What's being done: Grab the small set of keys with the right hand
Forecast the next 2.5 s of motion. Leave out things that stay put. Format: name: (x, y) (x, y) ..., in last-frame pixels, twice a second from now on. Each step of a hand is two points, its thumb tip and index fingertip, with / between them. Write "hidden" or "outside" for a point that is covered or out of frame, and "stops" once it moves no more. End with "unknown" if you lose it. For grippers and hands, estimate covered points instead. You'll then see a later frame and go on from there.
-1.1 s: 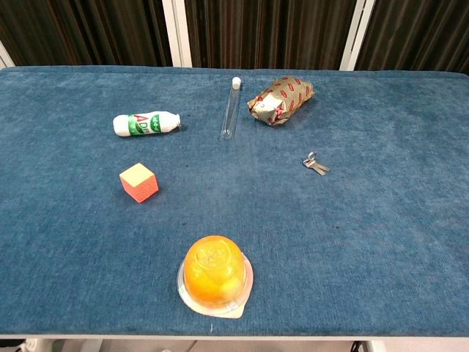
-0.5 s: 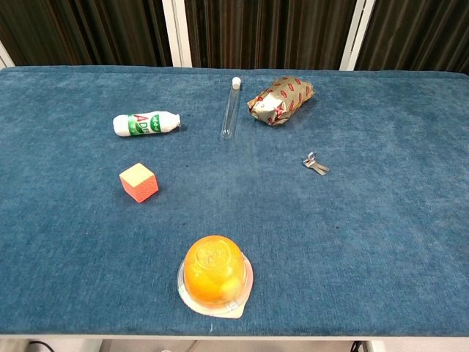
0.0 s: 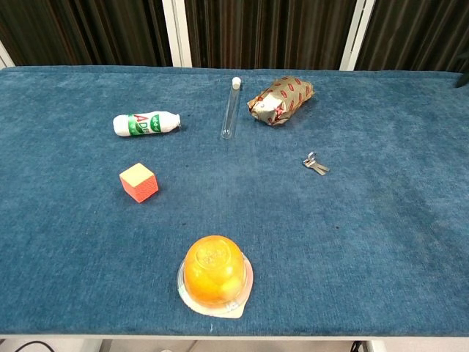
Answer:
right robot hand: (468, 139)/(456, 87) (377, 150)/(345, 114) (331, 152)/(313, 135) (322, 158)/(312, 148) (314, 161)/(312, 154) (313, 155)/(317, 150)

